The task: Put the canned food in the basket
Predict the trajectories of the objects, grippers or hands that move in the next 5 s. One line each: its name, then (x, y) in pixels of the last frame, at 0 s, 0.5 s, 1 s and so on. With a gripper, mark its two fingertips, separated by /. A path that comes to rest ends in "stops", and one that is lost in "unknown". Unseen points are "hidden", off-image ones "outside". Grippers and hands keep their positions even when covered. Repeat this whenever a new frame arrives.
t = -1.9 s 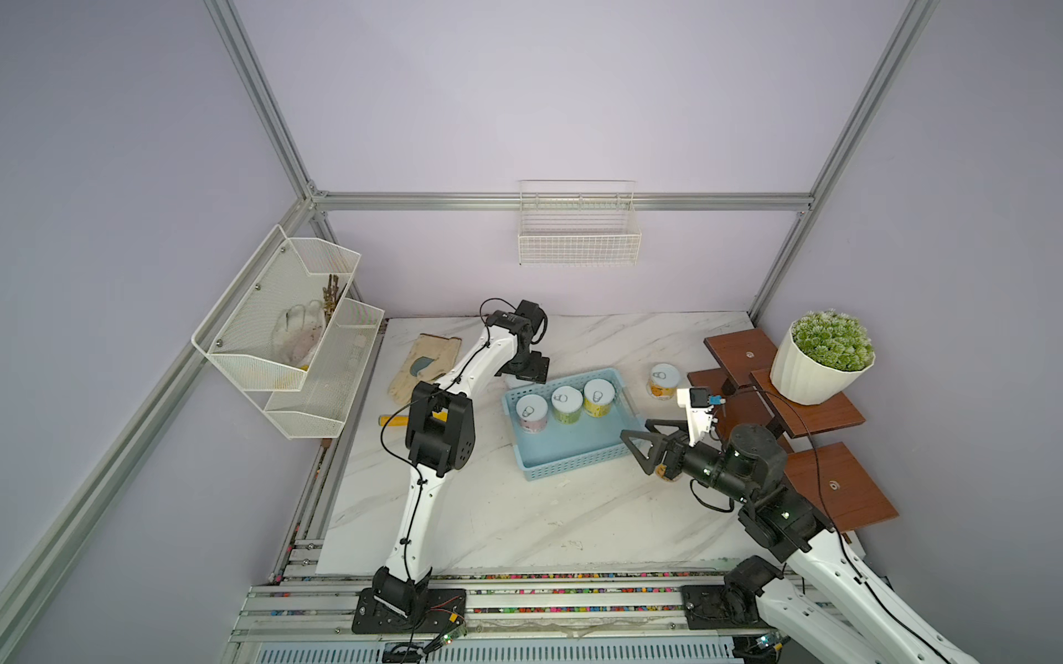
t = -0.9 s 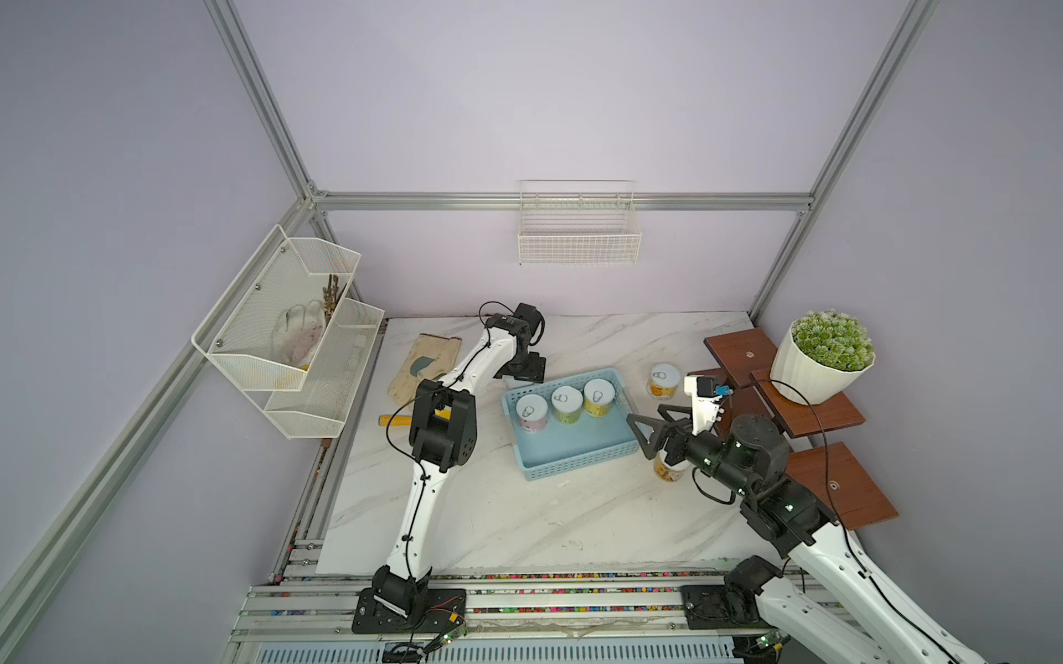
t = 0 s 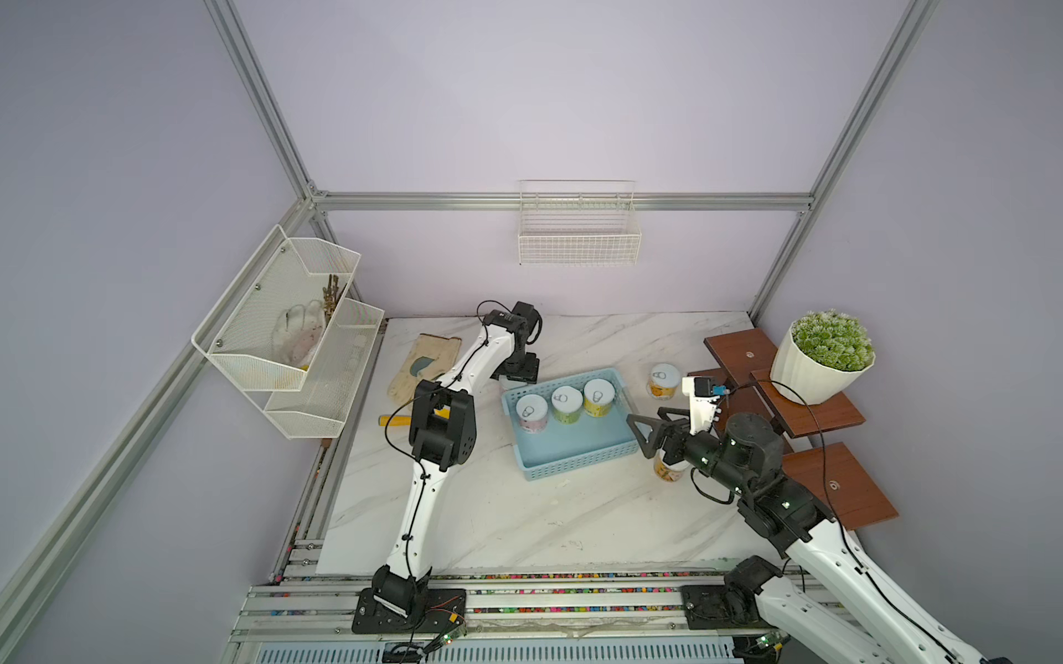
pink can: (513, 373) (510, 373) (518, 390) (526, 407) (534, 426) (538, 439) (539, 444) (540, 447) (540, 445) (540, 445) hidden
robot's left gripper: (502, 378)/(530, 381) (498, 371)/(526, 376) (489, 353)/(521, 358) (514, 393)/(545, 404) (526, 408)/(557, 419) (526, 423)/(558, 432) (526, 430)/(557, 438) (527, 437)/(557, 445) (525, 434)/(563, 444) (519, 416)/(562, 425) (527, 417)/(567, 431)
robot's right gripper: (628, 418)/(657, 411) (619, 424)/(648, 418) (602, 429)/(633, 419) (601, 430)/(637, 419) (614, 432)/(653, 428) (621, 429)/(661, 428) (623, 430)/(663, 430) (625, 432)/(665, 432) (625, 432)/(665, 432) (623, 430)/(664, 432) (632, 406)/(674, 413)

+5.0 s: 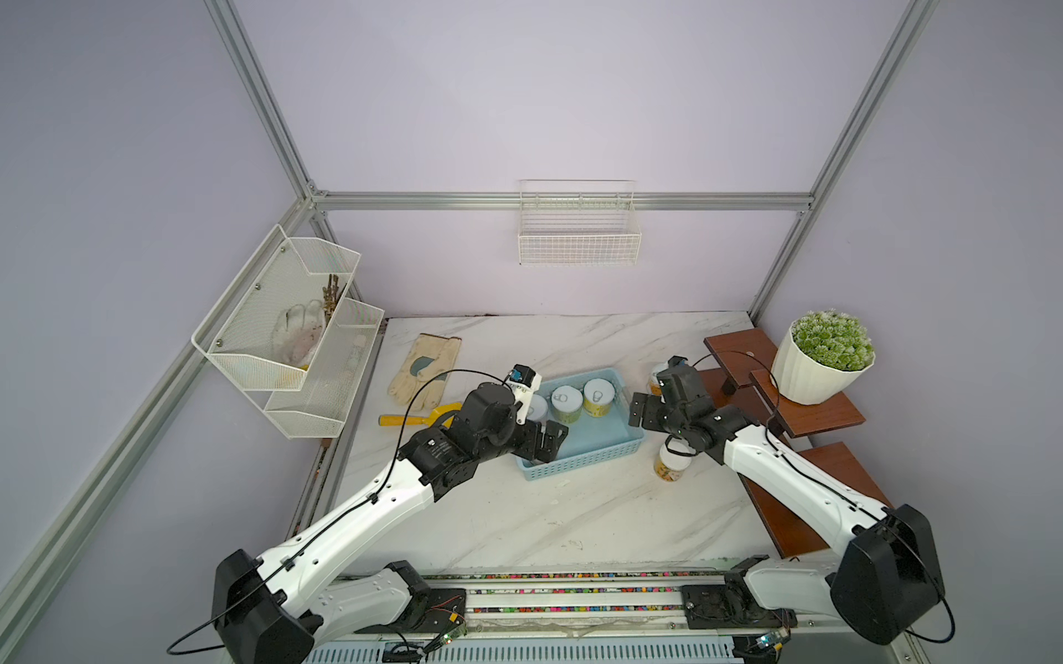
orange can with pull tab: (664, 380) (664, 380) (664, 380) (664, 380) (664, 380) (664, 380) (665, 378) (669, 371) (660, 381) (643, 404) (623, 415)
robot's left gripper: (527, 417)/(567, 431) (542, 407)/(576, 424) (529, 398)/(558, 406) (528, 398)/(556, 405) (528, 401)/(556, 408) (528, 402)/(556, 409) (529, 403)/(556, 410) (528, 406)/(556, 414) (527, 409)/(556, 418) (521, 410)/(552, 420) (508, 421)/(542, 430)
robot's right gripper: (632, 406)/(674, 413) (640, 385)/(680, 395) (649, 368)/(688, 378) (647, 370)/(685, 378) (647, 372)/(682, 379) (649, 377)/(682, 384) (648, 379)/(677, 385) (655, 363)/(686, 370) (646, 378)/(680, 380) (626, 402)/(661, 399) (599, 426)/(632, 420)

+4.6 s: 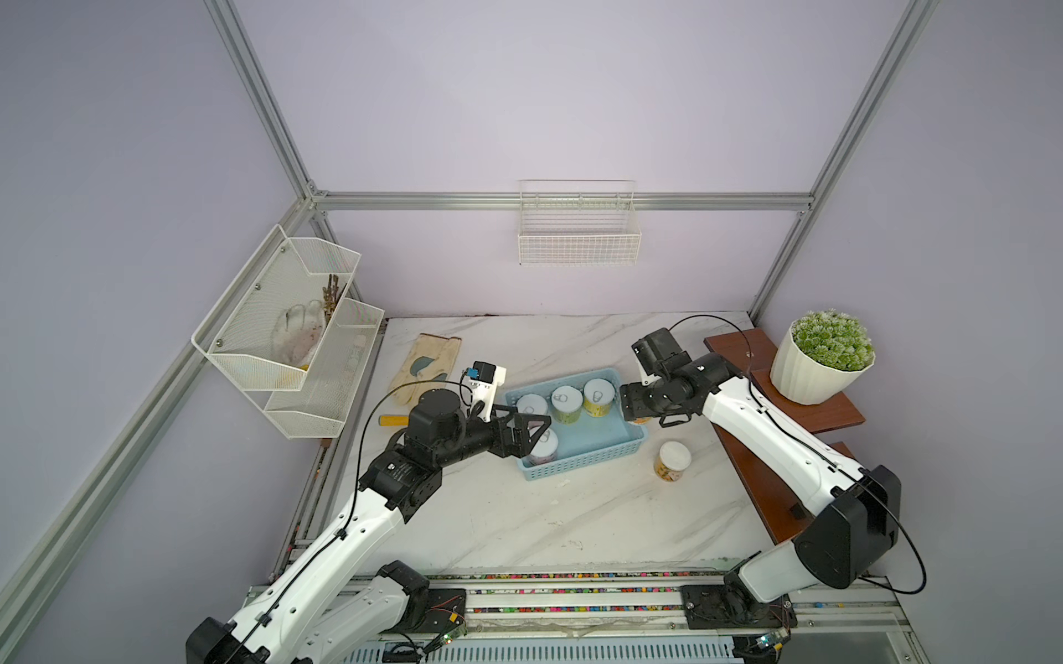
orange can with pull tab: (640, 408) (619, 416) (599, 424) (581, 432) stops
robot's left gripper: (518, 411)/(550, 420) (505, 425)/(539, 432) (495, 435)/(531, 441) (495, 435)/(531, 441) (493, 436)/(530, 442) (493, 436)/(531, 442) (494, 436)/(531, 442) (500, 436)/(537, 441) (538, 433)/(574, 448) (579, 432)/(613, 454) (594, 443)/(626, 469)
robot's right gripper: (623, 407)/(658, 403) (594, 428)/(627, 422) (576, 428)/(608, 422) (567, 432)/(597, 425) (562, 439)/(593, 431) (558, 439)/(588, 430) (557, 440)/(592, 430) (559, 422)/(596, 413) (602, 436)/(642, 430) (651, 446)/(695, 450) (657, 448)/(700, 459)

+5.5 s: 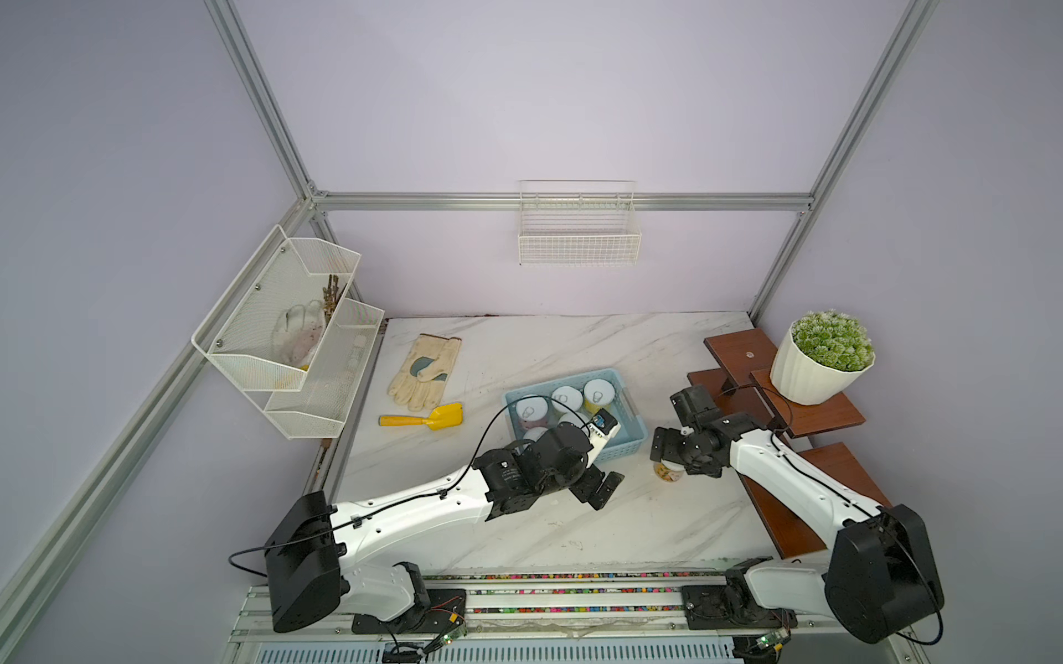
amber can with white lid: (671, 460) (671, 460) (671, 460) (672, 461) (673, 462) (675, 465) (684, 456) (667, 433) (634, 419) (617, 417) (611, 420)
robot's left gripper: (587, 443)/(622, 478) (606, 446)/(638, 486) (638, 456)/(668, 501) (639, 455)/(670, 500) (642, 457)/(672, 503) (637, 461)/(667, 506) (633, 453)/(665, 497) (620, 444)/(654, 487) (580, 435)/(616, 471) (557, 436)/(595, 466) (554, 437)/(592, 468)
robot's right gripper: (655, 451)/(697, 463) (656, 453)/(694, 465) (657, 454)/(691, 465) (657, 451)/(690, 461) (657, 454)/(691, 464) (661, 456)/(691, 465) (670, 450)/(702, 459) (655, 428)/(688, 433) (615, 413)/(647, 413) (600, 411)/(630, 410) (596, 416)/(625, 414)

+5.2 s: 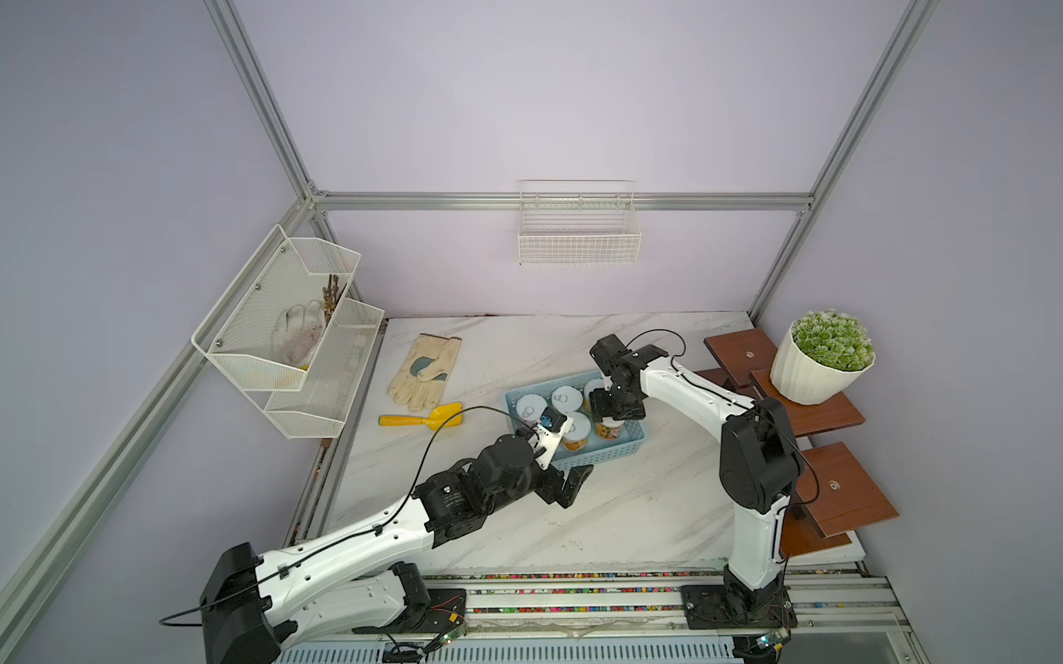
robot's left gripper: (554, 437)/(591, 468) (552, 437)/(590, 467) (552, 437)/(590, 467) (552, 437)/(590, 467) (551, 437)/(590, 466) (538, 429)/(578, 453) (530, 429)/(571, 450) (504, 416)/(546, 432) (428, 400)/(474, 400) (400, 417)/(444, 413) (406, 414)/(448, 413)
robot's right gripper: (594, 419)/(623, 417) (594, 421)/(622, 419) (594, 423)/(622, 421) (594, 423)/(624, 422) (593, 425)/(626, 423) (597, 408)/(635, 408) (623, 427)/(661, 427) (638, 417)/(681, 415) (662, 397)/(705, 400) (666, 405)/(707, 405) (670, 394)/(711, 393)

